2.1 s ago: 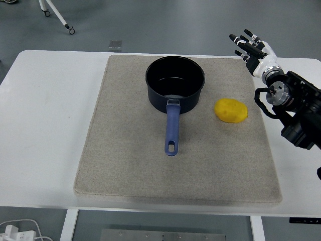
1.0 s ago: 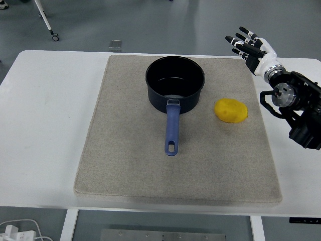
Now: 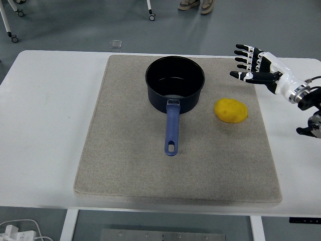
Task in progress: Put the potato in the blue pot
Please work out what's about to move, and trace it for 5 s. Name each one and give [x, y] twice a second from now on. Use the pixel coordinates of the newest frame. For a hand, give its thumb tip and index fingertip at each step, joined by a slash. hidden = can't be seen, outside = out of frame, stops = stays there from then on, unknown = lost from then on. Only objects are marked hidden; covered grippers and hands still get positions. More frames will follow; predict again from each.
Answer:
yellow potato: [231, 110] [231, 110] [231, 110] [231, 110] [231, 110] [231, 110] [230, 111] [227, 112] [225, 112] [228, 105] [221, 83]
black and white robot hand: [230, 73]/[236, 46] [223, 96]/[224, 61] [217, 119]/[212, 83] [221, 121]/[215, 86] [229, 121]/[225, 87] [227, 123]/[223, 89] [225, 123]/[221, 92] [221, 123]/[216, 98] [217, 123]/[213, 100] [220, 115]/[217, 92] [212, 93]/[210, 70]

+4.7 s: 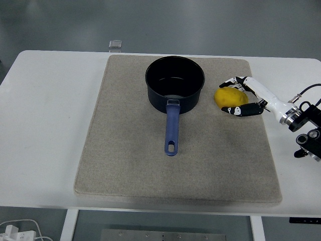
yellow potato: [231, 99] [213, 70] [189, 54] [167, 57] [164, 64] [169, 68] [168, 73] [176, 85] [182, 89] stops
black and white robot hand: [222, 108]/[220, 86] [204, 81]/[202, 57] [180, 65]/[177, 40] [158, 69]/[154, 44] [155, 75]/[152, 52] [159, 78]/[157, 56] [162, 81]/[160, 57] [165, 80]/[162, 51] [177, 62]/[180, 35] [199, 40]/[211, 19] [227, 31]/[241, 21]

